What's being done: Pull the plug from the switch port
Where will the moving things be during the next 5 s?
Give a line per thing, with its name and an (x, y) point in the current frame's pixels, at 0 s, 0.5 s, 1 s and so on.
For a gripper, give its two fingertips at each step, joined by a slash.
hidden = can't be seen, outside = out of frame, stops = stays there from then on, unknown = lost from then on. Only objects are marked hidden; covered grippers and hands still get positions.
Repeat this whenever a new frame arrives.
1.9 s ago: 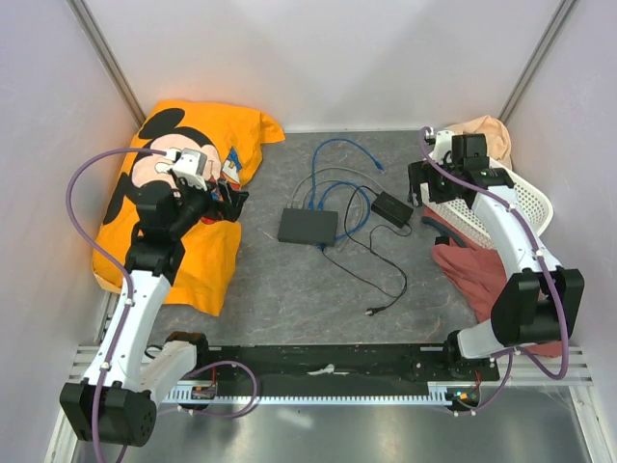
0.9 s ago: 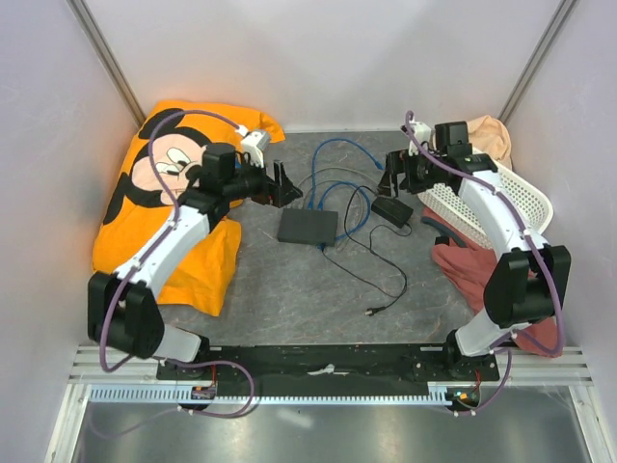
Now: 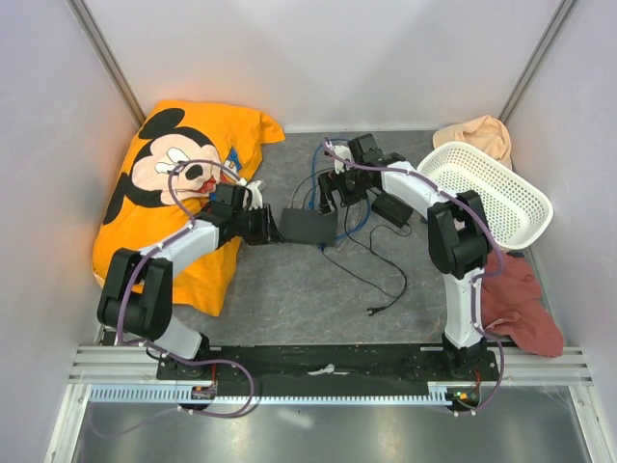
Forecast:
black network switch: (308, 227) (308, 227) (308, 227) (308, 227) (317, 227) (326, 224) (326, 224) (326, 224) (326, 224) (323, 222) (326, 218)
black power adapter with cord: (385, 231) (385, 231) (385, 231) (385, 231) (388, 231) (391, 231) (391, 231) (391, 231) (391, 231) (394, 229) (394, 222)
blue ethernet cable: (335, 160) (335, 160) (335, 160) (334, 160) (332, 159) (322, 156) (320, 156) (320, 156) (320, 156) (304, 159) (266, 187)
blue ethernet cable: (347, 210) (347, 210) (347, 210) (347, 210) (350, 207) (352, 202) (352, 202) (352, 202) (352, 202) (341, 193) (313, 189)
grey ethernet cable: (331, 179) (331, 179) (331, 179) (331, 179) (331, 178) (332, 176) (332, 176) (332, 176) (332, 176) (321, 175) (291, 190)
grey ethernet cable: (340, 200) (340, 200) (340, 200) (340, 200) (342, 198) (343, 194) (343, 194) (343, 194) (343, 194) (333, 189) (305, 191)
robot's left gripper: (278, 240)/(283, 240) (274, 202)/(286, 200) (279, 209)/(279, 209) (277, 227)/(277, 227) (286, 234)/(286, 234) (303, 245)/(303, 245) (294, 215)/(295, 215) (289, 197)/(300, 197) (294, 204)/(298, 204) (299, 205)/(299, 205) (293, 226)/(293, 226)
robot's right gripper: (321, 213)/(341, 205) (329, 230)/(350, 220) (326, 214)/(326, 214) (330, 213)/(330, 213) (343, 221)/(343, 221) (331, 201)/(331, 201) (355, 191)/(355, 191) (350, 229)/(367, 217) (343, 248)/(354, 240) (351, 244)/(362, 236) (350, 213)/(361, 204)

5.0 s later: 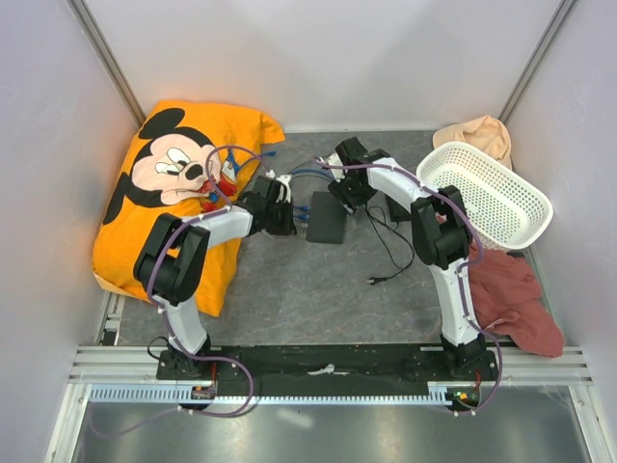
blue ethernet cable: (262, 190) (255, 205) stops
grey ethernet cable: (288, 192) (279, 209) stops
grey ethernet cable: (303, 191) (293, 202) stops
robot's left gripper: (296, 231)/(296, 231) (293, 231)/(310, 233) (310, 189)/(323, 194) (303, 204)/(317, 203) stops
robot's right gripper: (350, 214)/(361, 204) (351, 214)/(369, 200) (359, 180)/(372, 167) (354, 203)/(362, 188) (350, 204)/(356, 190) (345, 209)/(348, 196) (346, 207)/(348, 194) (346, 219)/(346, 208) (344, 216)/(345, 201) stops

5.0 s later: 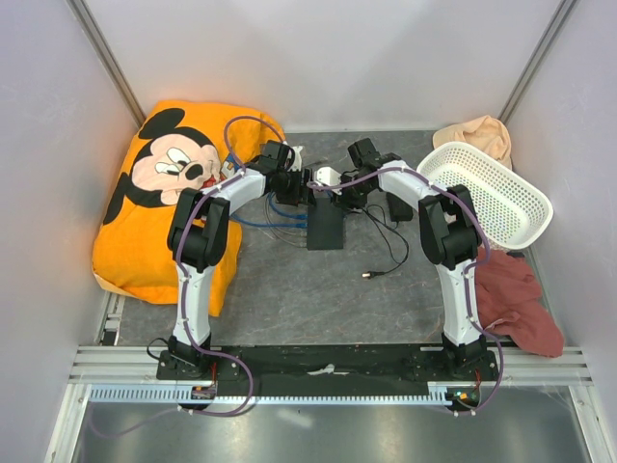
black network switch: (325, 224) (325, 224) (327, 222) (327, 222) (327, 221) (328, 220) (330, 217) (343, 217) stops
black power adapter with cord: (394, 219) (394, 219) (394, 219) (394, 219) (394, 219) (395, 219) (395, 219) (397, 219) (400, 221) (406, 222) (414, 224)
blue ethernet cable: (255, 205) (255, 205) (255, 205) (255, 205) (257, 203) (261, 199) (264, 197) (271, 195) (265, 203) stops
blue ethernet cable: (302, 196) (302, 196) (302, 196) (302, 196) (302, 196) (303, 195) (306, 192) (316, 190) stops
grey ethernet cable: (279, 209) (279, 209) (279, 209) (279, 209) (279, 209) (280, 208) (282, 204) (289, 200) stops
grey ethernet cable: (293, 202) (293, 202) (293, 202) (293, 202) (293, 202) (294, 200) (298, 198) (307, 197) stops
robot's left gripper: (299, 204)/(315, 205) (299, 204)/(316, 205) (301, 203)/(315, 204) (290, 211)/(290, 211) (319, 218)/(319, 218) (319, 209)/(319, 209) (318, 207)/(318, 207) (318, 211)/(318, 211) (293, 210)/(293, 210) (302, 194)/(302, 194) (305, 196)/(305, 196)
robot's right gripper: (345, 213)/(345, 200) (344, 209)/(345, 201) (345, 207)/(345, 207) (345, 207)/(345, 207) (345, 207)/(345, 207) (348, 206)/(348, 206) (351, 205)/(351, 205) (366, 204)/(366, 204) (372, 211)/(372, 211) (394, 208)/(394, 208) (442, 225)/(442, 225)

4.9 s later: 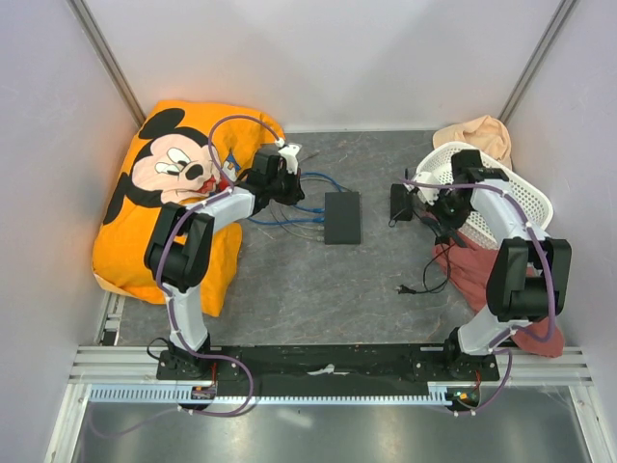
black network switch: (342, 218) (342, 218) (342, 218) (342, 218) (342, 218) (345, 218) (340, 218) (326, 219) (314, 219) (315, 217) (311, 213)
black power adapter with cord: (415, 224) (404, 224) stops
blue ethernet cable: (264, 204) (264, 204) (264, 204) (264, 204) (271, 200) (279, 188) (299, 168) (320, 158) (340, 148) (340, 148) (356, 155)
blue ethernet cable: (315, 190) (315, 190) (315, 190) (315, 190) (315, 190) (323, 186) (337, 187) (348, 195) (358, 202) (361, 204) (365, 229)
grey ethernet cable: (288, 202) (288, 202) (288, 202) (288, 202) (288, 202) (296, 188) (315, 174) (330, 176) (344, 177) (346, 177) (361, 181)
grey ethernet cable: (307, 198) (307, 198) (307, 198) (307, 198) (307, 198) (315, 192) (329, 188) (341, 190) (351, 193) (354, 194) (366, 212)
robot's left gripper: (304, 196)/(304, 196) (305, 197)/(305, 197) (307, 200)/(312, 201) (310, 223)/(310, 223) (304, 242)/(304, 242) (305, 232)/(305, 232) (307, 196)/(307, 196) (301, 179)/(301, 179) (295, 226)/(295, 226) (295, 228)/(295, 228) (293, 216)/(293, 216)
robot's right gripper: (444, 228)/(444, 228) (408, 196)/(420, 179) (348, 202)/(362, 191) (336, 171)/(350, 163) (337, 184)/(350, 178) (341, 200)/(353, 194) (347, 221)/(358, 214) (337, 217)/(346, 208) (332, 198)/(341, 187) (328, 219)/(337, 209) (325, 234)/(332, 222)

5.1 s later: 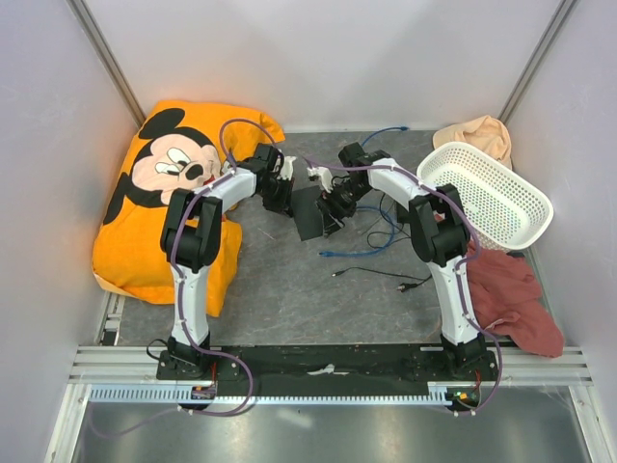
black network switch: (310, 212) (303, 210) (290, 215) (290, 215) (290, 215) (291, 244) (291, 265) stops
blue ethernet cable: (359, 156) (359, 160) (360, 174) (362, 175) (362, 176) (363, 203) (362, 211) stops
blue ethernet cable: (365, 232) (352, 242) (336, 253) (335, 254) (335, 254) (333, 291) (337, 309) stops
grey ethernet cable: (363, 181) (362, 183) (360, 190) (360, 190) (360, 190) (359, 200) (357, 210) stops
grey ethernet cable: (367, 214) (364, 221) (360, 225) (360, 225) (360, 225) (364, 258) (366, 272) stops
robot's left gripper: (293, 215)/(293, 215) (286, 219)/(286, 219) (272, 213)/(272, 213) (280, 181)/(285, 181) (274, 211)/(282, 212) (267, 219)/(276, 220) (283, 214)/(288, 215) (288, 239)/(289, 239) (287, 243)/(287, 243) (288, 236)/(288, 236) (289, 236)/(289, 236)
robot's right gripper: (324, 236)/(331, 223) (312, 239)/(320, 225) (306, 209)/(314, 196) (310, 186)/(321, 172) (307, 192)/(319, 182) (321, 239)/(327, 225) (322, 214)/(330, 209) (325, 230)/(329, 220) (338, 237)/(341, 223) (335, 228)/(341, 212) (342, 236)/(341, 219)

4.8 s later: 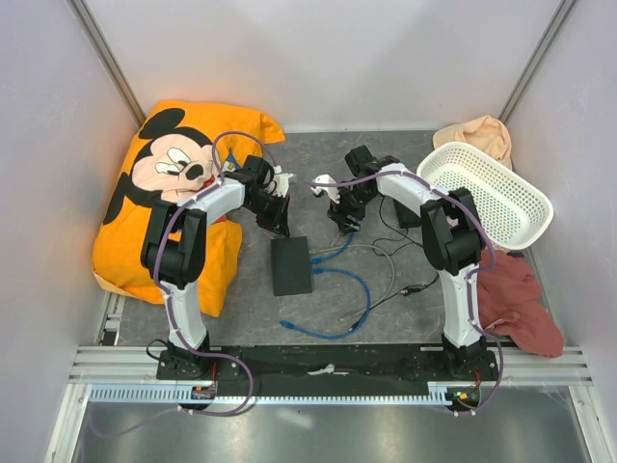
black network switch: (291, 265) (291, 265) (291, 265) (291, 265) (291, 265) (291, 265) (291, 265) (291, 265) (292, 255) (293, 246) (293, 244)
grey ethernet cable: (357, 210) (359, 209) (368, 200) hidden hidden hidden hidden hidden hidden hidden hidden
robot's left gripper: (289, 236)/(289, 236) (289, 235)/(289, 235) (288, 235)/(288, 235) (289, 232)/(289, 233) (290, 229)/(290, 229) (284, 220)/(294, 222) (276, 258)/(287, 257) (271, 247)/(282, 247) (271, 257)/(281, 256) (279, 234)/(286, 234) (279, 233)/(286, 233)
robot's right gripper: (341, 234)/(342, 217) (340, 240)/(337, 224) (333, 232)/(333, 232) (351, 176)/(351, 176) (370, 173)/(384, 161) (334, 183)/(350, 166) (321, 237)/(322, 222) (321, 251)/(320, 240) (318, 251)/(318, 242) (314, 242)/(317, 239) (313, 238)/(317, 237)

